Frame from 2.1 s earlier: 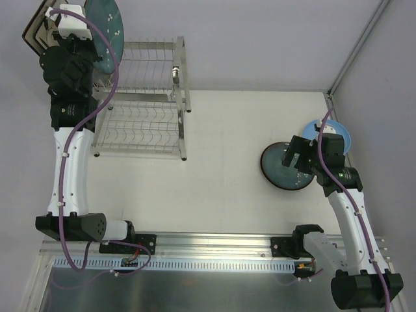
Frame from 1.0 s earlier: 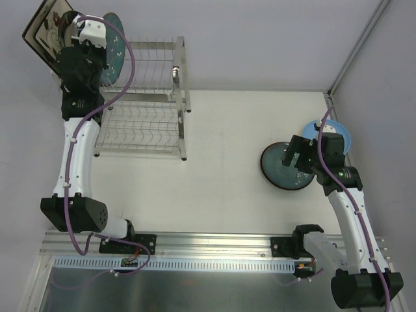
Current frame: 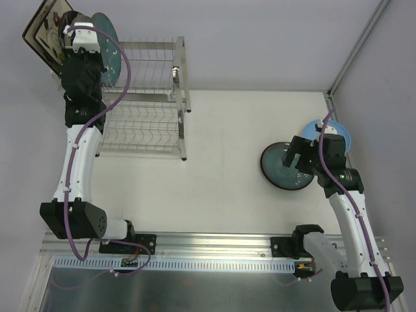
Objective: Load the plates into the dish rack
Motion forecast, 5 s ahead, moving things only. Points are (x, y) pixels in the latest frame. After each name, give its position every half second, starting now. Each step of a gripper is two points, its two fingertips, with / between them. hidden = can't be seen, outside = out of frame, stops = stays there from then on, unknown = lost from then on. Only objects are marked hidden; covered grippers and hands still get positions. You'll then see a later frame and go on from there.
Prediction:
teal plate with white blossoms: (288, 166) (288, 166) (288, 166) (288, 166) (288, 166) (288, 166) (283, 163) (279, 161) (268, 156) (253, 149) (251, 148)
cream plate with dark metallic rim: (287, 166) (287, 166) (287, 166) (287, 166) (287, 166) (287, 166) (282, 164) (277, 161) (267, 157) (253, 150) (250, 149)
robot's left gripper: (87, 42)/(90, 42) (87, 42)/(90, 42) (85, 42)/(94, 42) (71, 36)/(96, 36) (65, 45)/(102, 45) (99, 103)/(129, 105) (121, 146)/(145, 148) (125, 155)/(148, 157) stops
robot's right gripper: (284, 157)/(306, 164) (283, 158)/(306, 164) (283, 158)/(306, 164) (283, 158)/(306, 164) (288, 157)/(311, 165) (302, 160)/(322, 175) (304, 171)/(317, 189) (293, 169)/(305, 183) (268, 156)/(282, 166) (264, 154)/(278, 163) (269, 156)/(275, 160)

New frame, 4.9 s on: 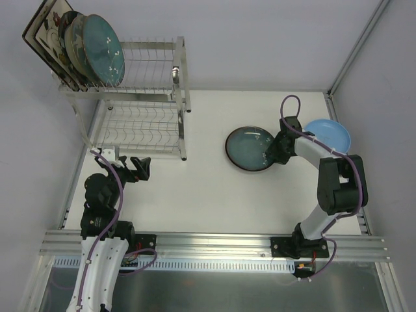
teal plate with white blossoms: (251, 148) (252, 150) (257, 151) (262, 155) (259, 154) (259, 153) (259, 153) (259, 153) (258, 152) (258, 150) (257, 147)
robot's left gripper: (126, 155)/(149, 157) (126, 155)/(149, 157) (126, 155)/(149, 157) (127, 156)/(150, 157) (136, 158)/(157, 160) (165, 160)/(182, 163) (199, 161)/(218, 163) (220, 158)/(238, 156) (227, 163)/(245, 158) (229, 167)/(247, 159) (233, 160)/(246, 150)
robot's right gripper: (268, 156)/(276, 161) (272, 158)/(276, 161) (278, 156)/(281, 158) (283, 164)/(285, 165) (280, 163)/(281, 164) (279, 159)/(280, 160) (279, 159)/(280, 160) (279, 158)/(279, 159) (279, 159)/(279, 160) (278, 158)/(278, 159) (277, 155)/(278, 155)

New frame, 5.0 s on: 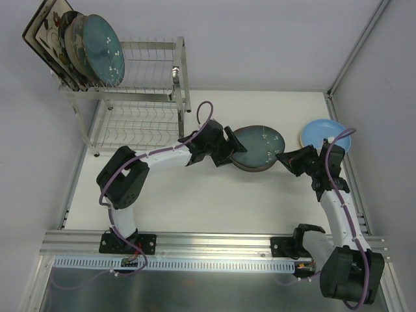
teal plate with white blossoms: (257, 147) (257, 146) (258, 146) (258, 151) (256, 152) (257, 130) (259, 107) (218, 68) (174, 28) (137, 17) (116, 28)
robot's left gripper: (233, 160)/(246, 150) (238, 151)/(241, 147) (240, 147)/(241, 146) (241, 147)/(242, 147) (240, 150)/(241, 150) (246, 129)/(247, 129) (245, 97)/(246, 97) (218, 46)/(219, 46) (161, 14)/(162, 14) (107, 5)/(109, 5) (98, 28)/(99, 28)
robot's right gripper: (277, 155)/(278, 155) (276, 156)/(277, 156) (277, 159)/(278, 160) (274, 155)/(283, 167) (278, 160)/(294, 173) (286, 170)/(304, 184) (287, 170)/(306, 184) (285, 171)/(303, 185) stops

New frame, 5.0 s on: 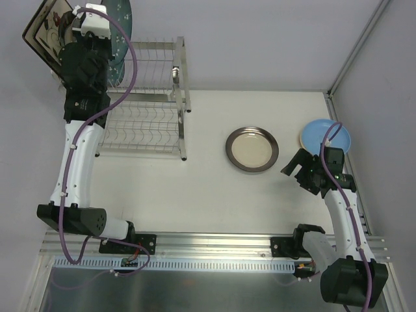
teal plate with white blossoms: (116, 27) (117, 41) (119, 48) (117, 49) (115, 47) (113, 47) (116, 49) (114, 51) stops
robot's left gripper: (97, 24)/(99, 25) (98, 36)/(100, 36) (100, 45)/(101, 45) (98, 47)/(100, 47) (97, 47)/(99, 47) (94, 45)/(96, 45) (98, 48)/(99, 48) (94, 47)/(99, 47) (79, 40)/(101, 39) (74, 52)/(111, 52) (121, 123)/(146, 125)
robot's right gripper: (283, 171)/(301, 184) (283, 170)/(301, 183) (283, 170)/(301, 183) (283, 170)/(301, 183) (283, 170)/(301, 182) (283, 170)/(301, 182) (283, 170)/(301, 182) (283, 170)/(301, 183) (282, 168)/(299, 181) (278, 161)/(294, 174) (273, 156)/(286, 170)

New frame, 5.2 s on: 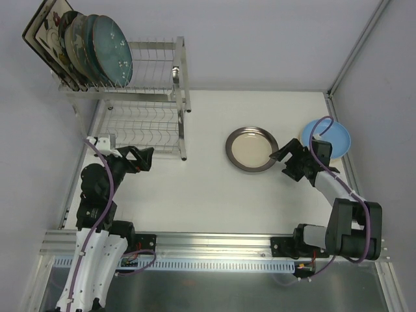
cream plate with dark metallic rim: (252, 149) (252, 149) (251, 149) (249, 148) (245, 150) (232, 160) (212, 164) (203, 160) (197, 159) (194, 159) (192, 159)
robot's left gripper: (130, 146)/(152, 147) (138, 158)/(158, 157) (148, 167)/(165, 163) (151, 170)/(166, 164) (155, 172)/(168, 166) (163, 172)/(176, 167) (170, 171)/(182, 167) (170, 171)/(181, 165) (172, 167)/(179, 163) (173, 165)/(178, 161) (174, 163)/(175, 163)
robot's right gripper: (271, 155)/(282, 169) (264, 152)/(274, 166) (260, 151)/(266, 160) (263, 158)/(263, 160) (261, 157)/(261, 158) (251, 167)/(251, 168) (230, 172)/(231, 172) (223, 164)/(224, 164) (218, 164)/(219, 164) (215, 163)/(215, 163) (214, 163)/(215, 163)

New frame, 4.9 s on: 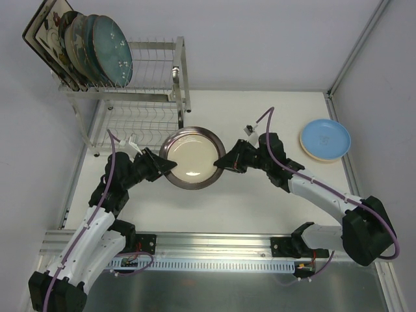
cream plate with dark metallic rim: (192, 158) (191, 162) (192, 162) (193, 153) (191, 115) (187, 50) (157, 25) (125, 18) (118, 24) (124, 42) (124, 45)
robot's left gripper: (174, 164)/(176, 163) (173, 163)/(174, 163) (172, 164)/(173, 164) (170, 155)/(171, 155) (170, 111)/(171, 112) (159, 47)/(160, 47) (133, 27)/(135, 27) (101, 20)/(103, 20) (95, 26)/(97, 26) (106, 42)/(108, 42) (107, 45)/(108, 45)
robot's right gripper: (214, 163)/(215, 164) (211, 163)/(215, 165) (220, 167)/(235, 169) (257, 161)/(279, 163) (267, 169)/(290, 173) (267, 172)/(289, 178) (270, 176)/(293, 183) (271, 176)/(295, 183) (270, 175)/(294, 180) stops

